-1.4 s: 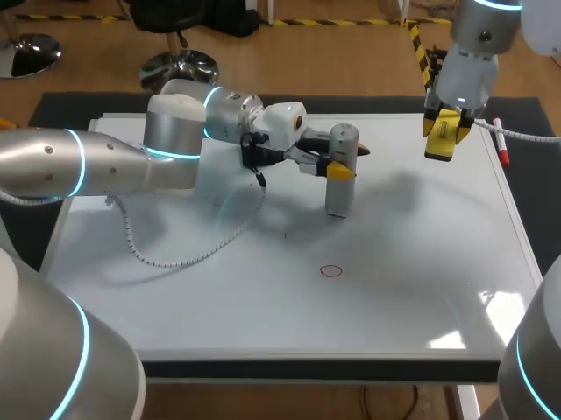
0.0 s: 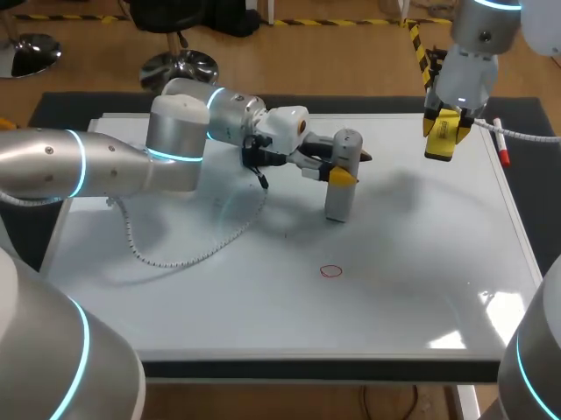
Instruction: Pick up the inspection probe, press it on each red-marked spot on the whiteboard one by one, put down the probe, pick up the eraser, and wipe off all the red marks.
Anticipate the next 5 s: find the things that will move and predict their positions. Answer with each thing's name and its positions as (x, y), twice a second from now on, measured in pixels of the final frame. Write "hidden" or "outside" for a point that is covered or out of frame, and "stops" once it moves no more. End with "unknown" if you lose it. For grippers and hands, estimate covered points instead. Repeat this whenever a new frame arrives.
grey inspection probe: (344, 175) (343, 172) (342, 169) (339, 163) (326, 145) (303, 129) (266, 117) (235, 117) (212, 122) (193, 125) (190, 130)
robot's left gripper: (359, 167) (359, 168) (359, 166) (356, 154) (340, 135) (319, 120) (278, 107) (248, 104) (222, 112) (203, 110) (202, 114)

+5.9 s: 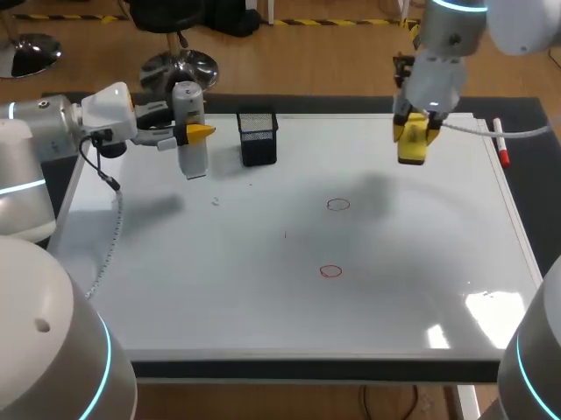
yellow whiteboard eraser: (414, 137) (378, 149) (342, 160) (333, 175) (329, 186) (327, 196) (326, 201) (326, 203) (326, 204) (337, 203) (348, 203)
robot's right gripper: (412, 139) (369, 146) (342, 161) (333, 174) (327, 185) (326, 193) (326, 198) (323, 200) (325, 202) (335, 202) (349, 202)

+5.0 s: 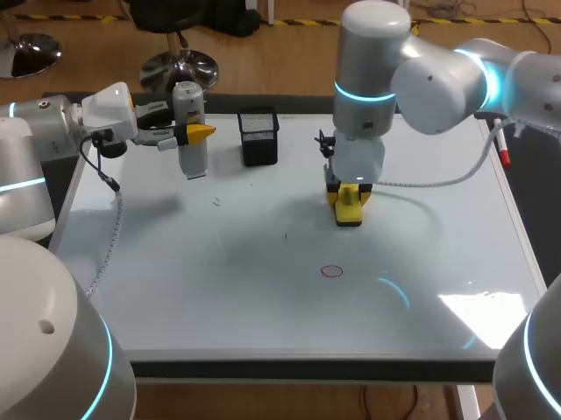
grey inspection probe: (190, 130) (190, 130) (190, 130) (190, 130) (190, 130) (190, 130) (190, 130) (191, 130) (201, 135) (234, 146) (271, 163)
yellow whiteboard eraser: (348, 203) (365, 202) (369, 199) (383, 171) (407, 152) (426, 144) (429, 141) stops
robot's left gripper: (203, 115) (203, 115) (203, 115) (203, 115) (203, 115) (203, 115) (203, 115) (203, 115) (213, 119) (247, 131) (287, 149)
robot's right gripper: (349, 202) (364, 201) (369, 199) (383, 171) (406, 153) (425, 145) (431, 141) stops

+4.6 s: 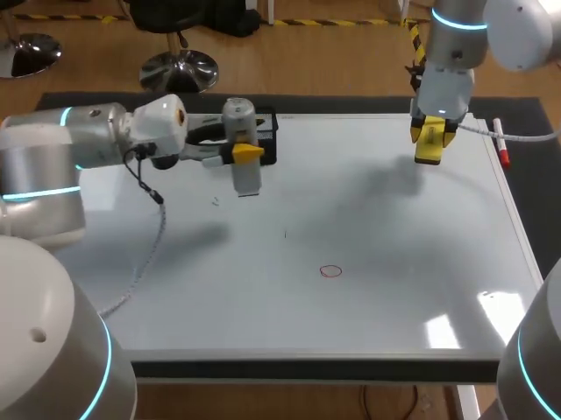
grey inspection probe: (243, 147) (278, 167) (301, 185) (313, 200) (323, 213) (330, 223) (334, 230) (333, 232) (333, 232) (333, 227) (322, 208)
robot's left gripper: (257, 133) (293, 154) (316, 173) (330, 190) (338, 202) (349, 215) (351, 220) (350, 223) (350, 223) (350, 222) (344, 203)

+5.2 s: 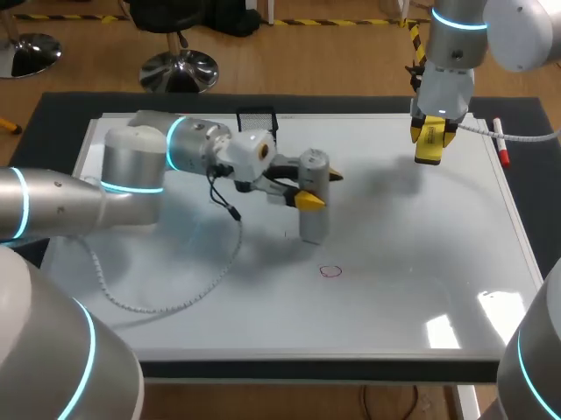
grey inspection probe: (314, 196) (273, 167) (243, 150) (213, 134) (201, 126) stops
yellow whiteboard eraser: (430, 139) (430, 139) (430, 139) (430, 139) (430, 139) (430, 139) (405, 151) (374, 164) (346, 182) (337, 192) (335, 200)
robot's left gripper: (330, 188) (287, 158) (247, 127) (219, 117) (211, 112) stops
robot's right gripper: (431, 140) (431, 140) (431, 140) (431, 140) (431, 140) (431, 140) (406, 153) (374, 164) (345, 183) (336, 191) (334, 197)

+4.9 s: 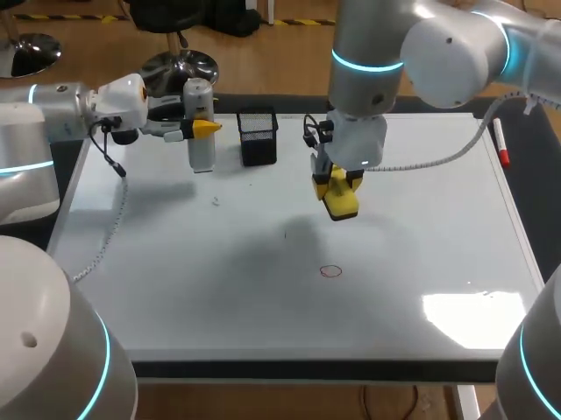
yellow whiteboard eraser: (338, 192) (323, 231) (322, 265) (321, 270) (320, 275) (321, 278) (325, 280) (335, 281) (342, 283) (355, 283) (362, 284)
robot's right gripper: (337, 192) (321, 230) (319, 263) (317, 268) (316, 273) (319, 276) (323, 277) (333, 278) (341, 280) (354, 280) (360, 281)

